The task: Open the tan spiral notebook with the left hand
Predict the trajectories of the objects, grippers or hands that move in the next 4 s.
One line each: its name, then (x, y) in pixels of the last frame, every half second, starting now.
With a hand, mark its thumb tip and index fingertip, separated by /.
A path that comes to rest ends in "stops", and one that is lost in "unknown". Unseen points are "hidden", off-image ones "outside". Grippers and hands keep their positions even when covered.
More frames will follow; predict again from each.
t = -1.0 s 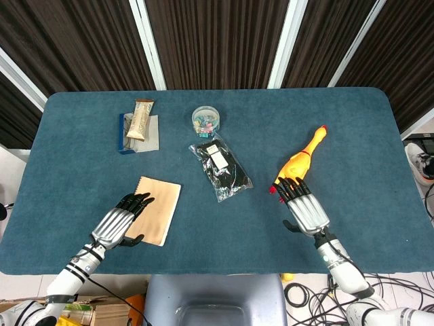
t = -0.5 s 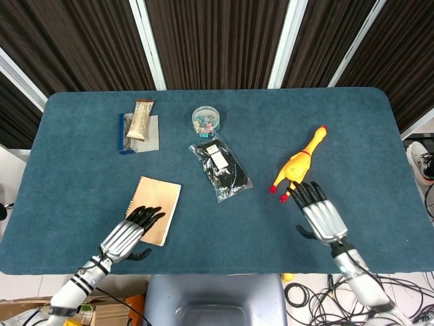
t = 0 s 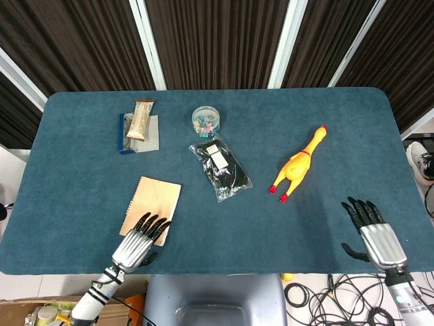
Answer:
tan spiral notebook: (151, 211) (151, 210) (148, 206) (147, 202) (147, 202) (146, 200) (132, 192) (121, 186) (115, 184)
left robot hand: (157, 253)/(171, 222) (164, 246)/(177, 215) (161, 241)/(173, 211) (156, 235)/(165, 204) (145, 231)/(153, 197) (139, 209)/(139, 196) (111, 189)/(103, 179) (91, 185)/(81, 170) (73, 177)/(56, 153)

